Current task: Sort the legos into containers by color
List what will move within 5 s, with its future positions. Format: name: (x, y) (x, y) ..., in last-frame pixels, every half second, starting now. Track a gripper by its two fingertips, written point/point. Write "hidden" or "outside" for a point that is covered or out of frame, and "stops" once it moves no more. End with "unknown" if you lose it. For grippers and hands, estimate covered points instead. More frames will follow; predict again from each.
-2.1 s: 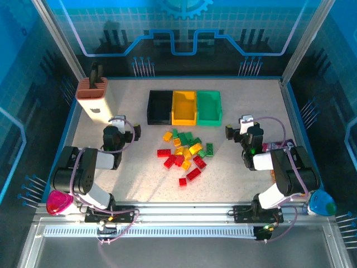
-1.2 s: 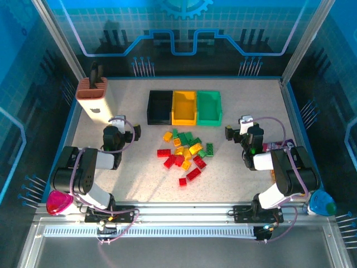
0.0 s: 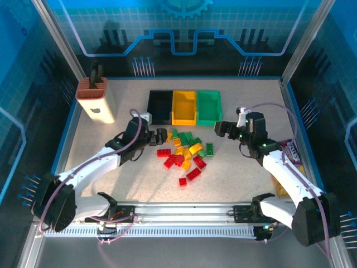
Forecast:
small yellow lego brick: (167, 136) (167, 136) hidden hidden hidden hidden hidden (184, 108) (187, 106) hidden (186, 104)
robot's left gripper: (146, 133)/(163, 132) (155, 144)/(170, 144) (157, 139)/(170, 140) (159, 136)/(171, 137) (164, 134)/(172, 135) (167, 138)/(172, 139) (171, 118)/(177, 119) (182, 103)/(188, 104) (178, 99)/(193, 100) (161, 108)/(178, 111) (146, 136)/(164, 136)
robot's right gripper: (218, 124)/(235, 125) (206, 132)/(221, 131) (206, 131)/(220, 130) (206, 130)/(220, 130) (207, 131)/(221, 131) (207, 131)/(220, 131) (207, 132)/(221, 131) (209, 135)/(223, 134) (209, 138)/(223, 137) (197, 138)/(211, 134) (182, 141)/(193, 136)

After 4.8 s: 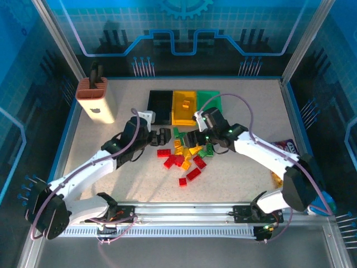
long yellow lego brick: (179, 152) (179, 152) (179, 152) (176, 152) (173, 151) (170, 137) (175, 111) (182, 109) stops
robot's left gripper: (150, 129)/(168, 131) (144, 141)/(161, 140) (143, 141)/(160, 139) (142, 142)/(159, 140) (141, 144)/(158, 142) (140, 143)/(157, 141) (141, 146)/(158, 144) (143, 148)/(159, 146) (148, 152)/(164, 151) (151, 153)/(167, 153) (154, 158)/(168, 159)
robot's right gripper: (187, 140)/(200, 134) (178, 148)/(188, 144) (178, 151)/(188, 148) (177, 151)/(183, 149) (178, 150)/(181, 149) (176, 136)/(178, 135) (181, 109)/(183, 109) (187, 109)/(189, 109) (187, 110)/(190, 109) (185, 111)/(192, 109) (189, 114)/(197, 112)

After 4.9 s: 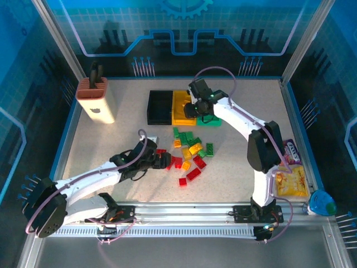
long red lego brick: (170, 162) (170, 162) (170, 162) (170, 162) (170, 162) hidden (172, 152) hidden hidden (161, 107) (161, 107)
robot's left gripper: (153, 157)/(168, 158) (164, 153)/(178, 154) (174, 149)/(187, 151) (161, 156)/(173, 157) (161, 164)/(172, 165) (164, 166)/(170, 167) (167, 140)/(172, 140) (160, 108)/(166, 108) (152, 107)/(167, 106) (147, 131)/(165, 130) (151, 155)/(168, 155)
robot's right gripper: (188, 113)/(196, 112) (195, 124)/(203, 123) (207, 129)/(216, 129) (206, 133)/(214, 132) (205, 132)/(213, 132) (205, 133)/(213, 133) (206, 134)/(213, 134) (207, 134)/(215, 134) (209, 138)/(218, 138) (204, 137)/(216, 136) (202, 135)/(214, 134)

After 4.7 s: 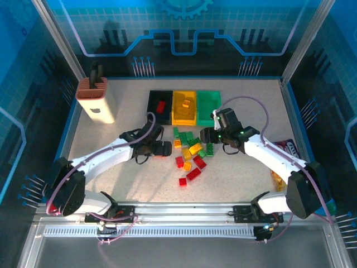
long red lego brick: (160, 153) hidden hidden hidden hidden (163, 113) hidden hidden (165, 114) stops
robot's left gripper: (149, 149)/(167, 149) (151, 155)/(168, 156) (155, 152)/(168, 153) (154, 143)/(165, 144) (152, 111)/(163, 109) (153, 107)/(170, 106) (165, 139)/(180, 141) (170, 160)/(182, 162) (172, 162)/(184, 163) (174, 163)/(184, 164) (174, 160)/(180, 161)

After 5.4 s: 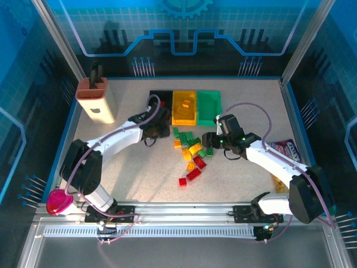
small red lego brick: (182, 182) (182, 182) (182, 182) (182, 182) (182, 182) hidden hidden hidden hidden (155, 113) (155, 113)
robot's left gripper: (160, 133)/(166, 132) (155, 113)/(161, 112) (151, 109)/(166, 107) (167, 149)/(182, 153) (173, 172)/(188, 176) (175, 180)/(187, 183) (178, 181)/(184, 183) (161, 144)/(167, 144) (155, 113)/(161, 111) (154, 104)/(169, 101) (172, 142)/(185, 147)

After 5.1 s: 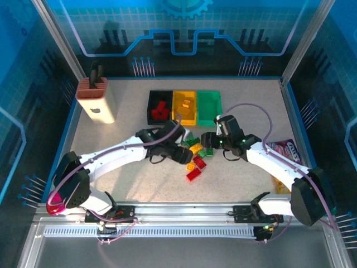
long red lego brick: (194, 174) (194, 174) (184, 155) (174, 135) (160, 108) (160, 107) (163, 108) stops
robot's left gripper: (175, 151)/(188, 157) (186, 173)/(196, 182) (187, 174)/(194, 181) (186, 158)/(191, 161) (158, 115)/(163, 114) (159, 105)/(164, 104) (157, 105)/(171, 104) (185, 148)/(198, 152) (194, 157)/(207, 163) (196, 158)/(208, 164) (204, 164)/(216, 172)
robot's right gripper: (204, 139)/(215, 139) (205, 137)/(217, 138) (206, 136)/(218, 137) (209, 140)/(221, 141) (207, 140)/(218, 141) (207, 141)/(218, 143) (207, 140)/(218, 142) (219, 134)/(233, 138) (228, 137)/(242, 143) stops

